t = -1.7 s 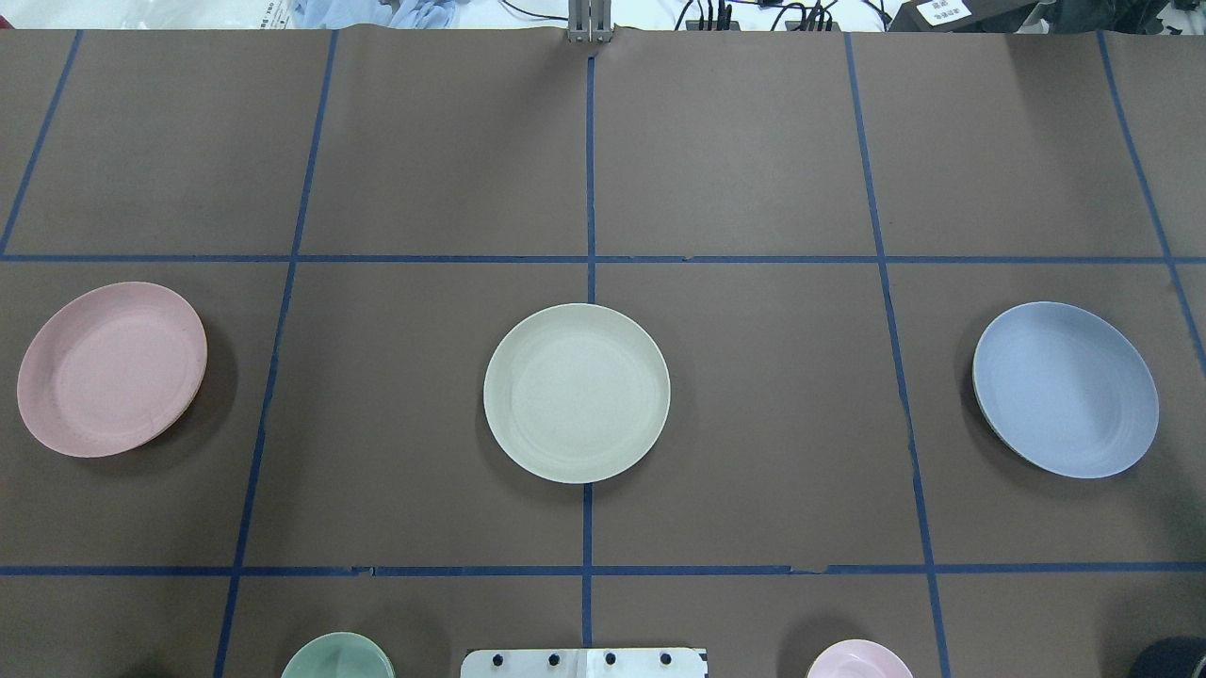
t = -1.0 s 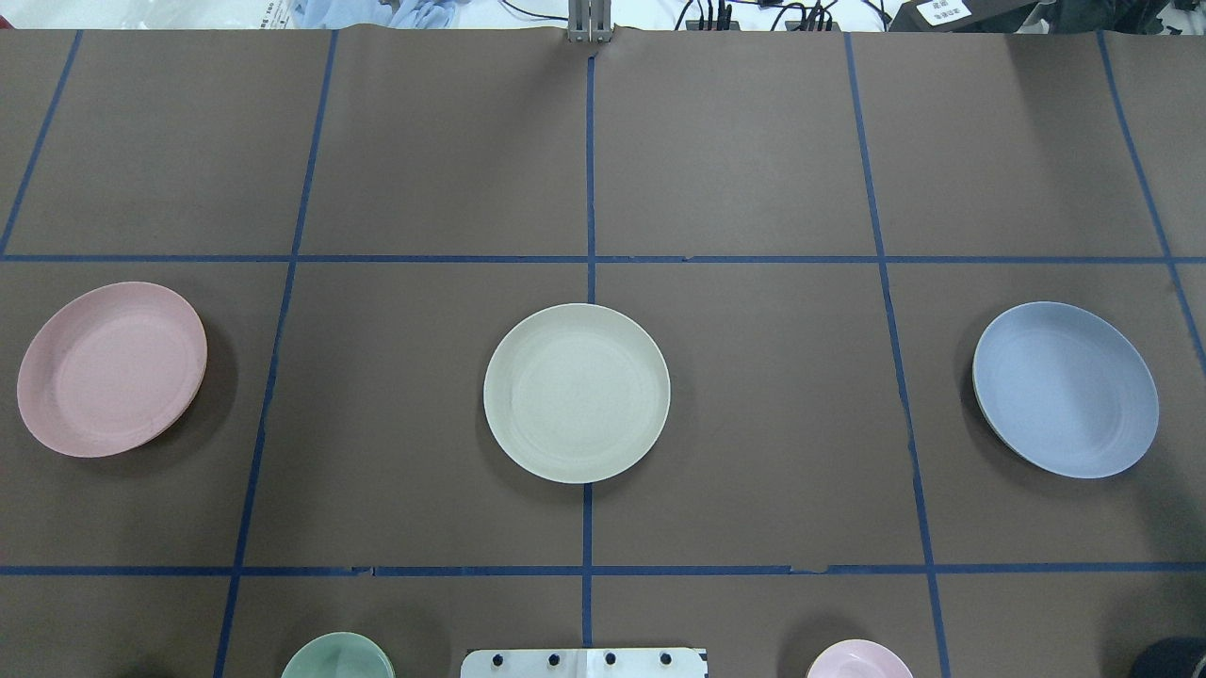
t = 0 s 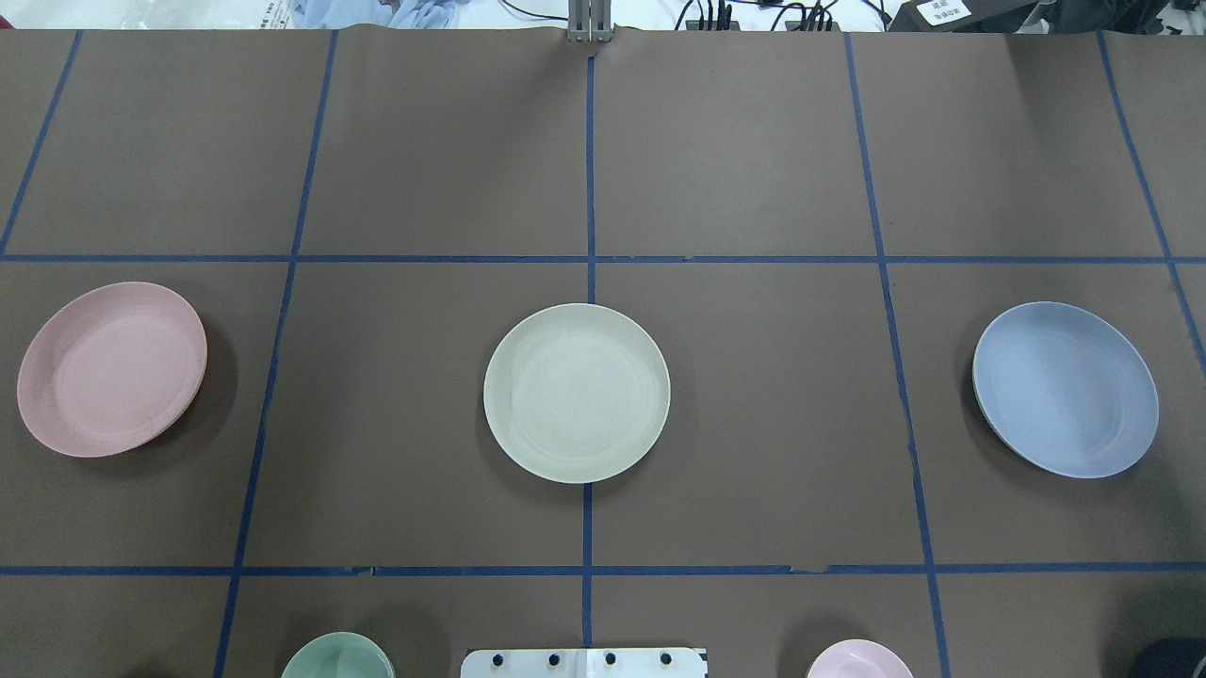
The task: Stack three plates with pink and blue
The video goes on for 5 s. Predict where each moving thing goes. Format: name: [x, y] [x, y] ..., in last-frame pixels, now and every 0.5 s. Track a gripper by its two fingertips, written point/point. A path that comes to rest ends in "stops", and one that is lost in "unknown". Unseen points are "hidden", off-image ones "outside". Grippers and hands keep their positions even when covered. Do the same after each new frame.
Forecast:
pink plate: [111, 369] [111, 369] [111, 369] [111, 369] [121, 372] [200, 364] [335, 345] [469, 327] [561, 372] [573, 384] [576, 391]
robot's left gripper: outside outside outside/[41, 318] [19, 336]/[68, 347] [54, 349]/[63, 351] [83, 334]/[86, 335] [175, 253]/[178, 253] [379, 307]/[382, 307] [475, 355]/[478, 355] [482, 377]/[493, 377] [394, 320]/[449, 327]
robot's right gripper: outside [1199, 232]/outside [1195, 232]/outside [1196, 235]/outside [1196, 235]/outside [1196, 236]/outside [1196, 235]/outside [1196, 236]/outside [1195, 236]/outside [1195, 236]/outside [1162, 263]/outside

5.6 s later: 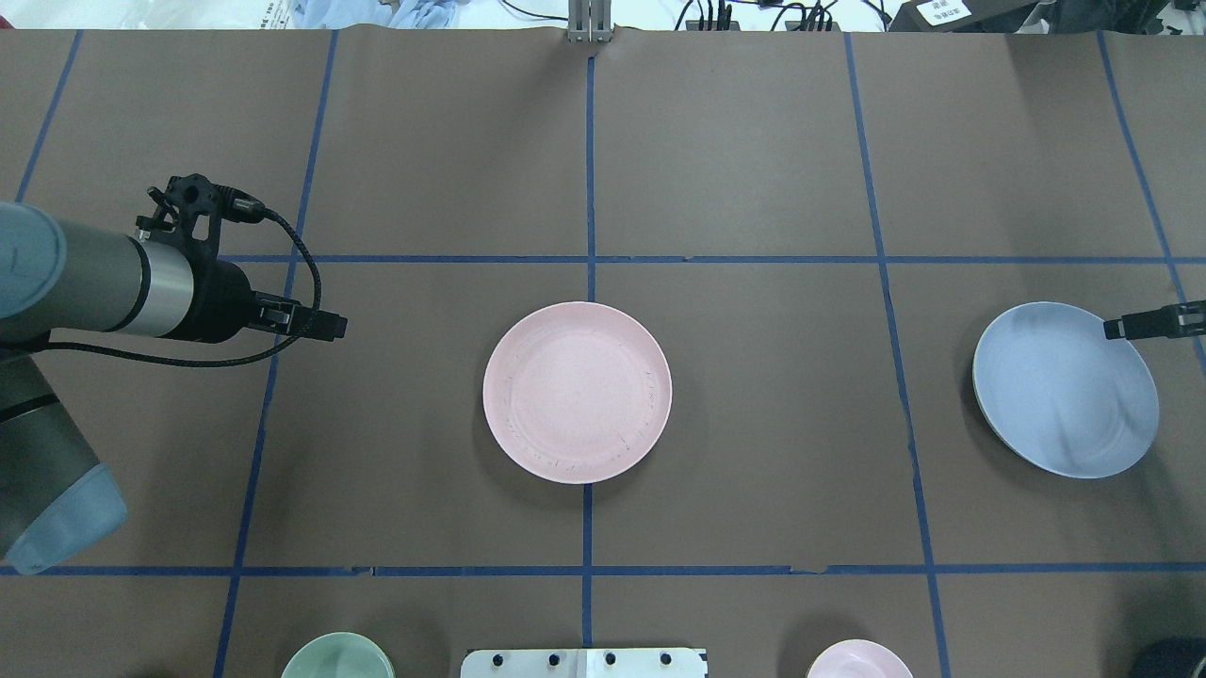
blue plate: [1065, 390] [1065, 390] [1058, 391] [1040, 382] [982, 327] [826, 300] [677, 324] [599, 385] [580, 403] [580, 395] [580, 393]
robot's left gripper: [281, 311]/[344, 328] [279, 310]/[343, 327] [278, 310]/[341, 326] [277, 310]/[341, 326] [262, 296]/[325, 314] [103, 232]/[167, 265] outside outside outside outside outside
robot's right gripper: [1109, 330]/[1165, 323] [1132, 373]/[1177, 368] [1126, 386]/[1155, 382] [1119, 372]/[1121, 371] [1070, 302]/[1072, 302] [929, 253]/[931, 254] [762, 323]/[765, 324] [689, 396]/[692, 396] [673, 401]/[676, 402] [672, 394]/[675, 394] [650, 371]/[697, 375]

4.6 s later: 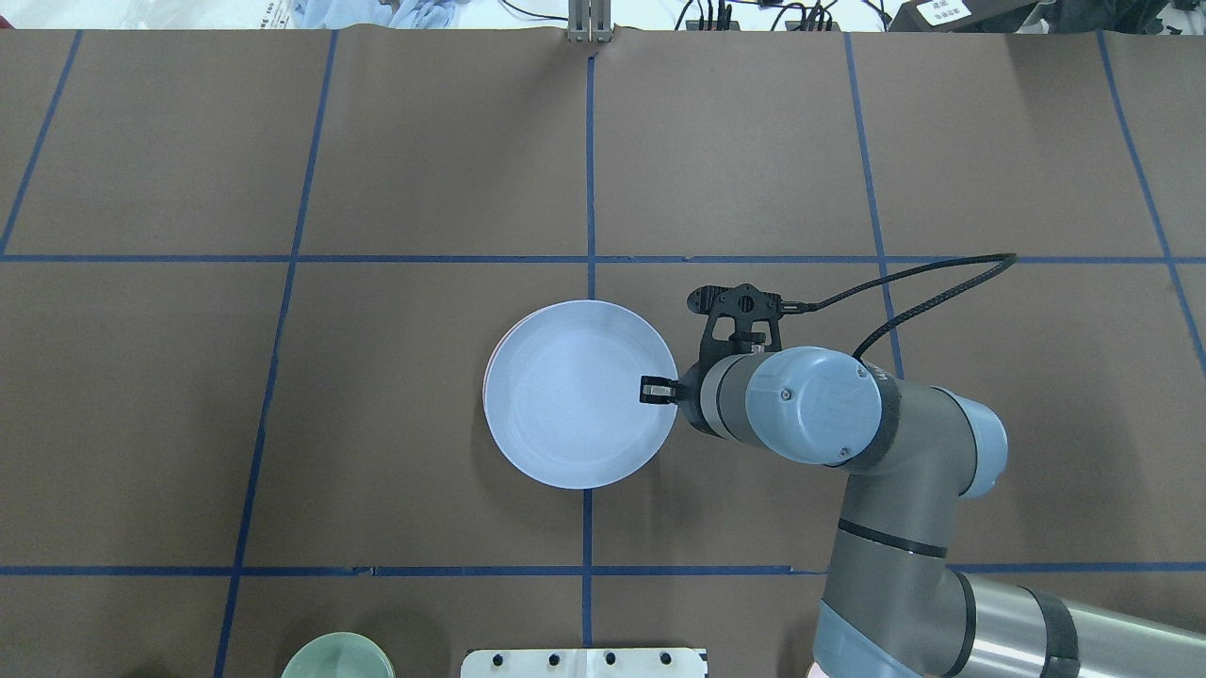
robot's right gripper: [669, 393]/[677, 393] [650, 357]/[705, 361] [803, 232]/[880, 221] [1063, 196]/[1135, 168] outside outside outside stops

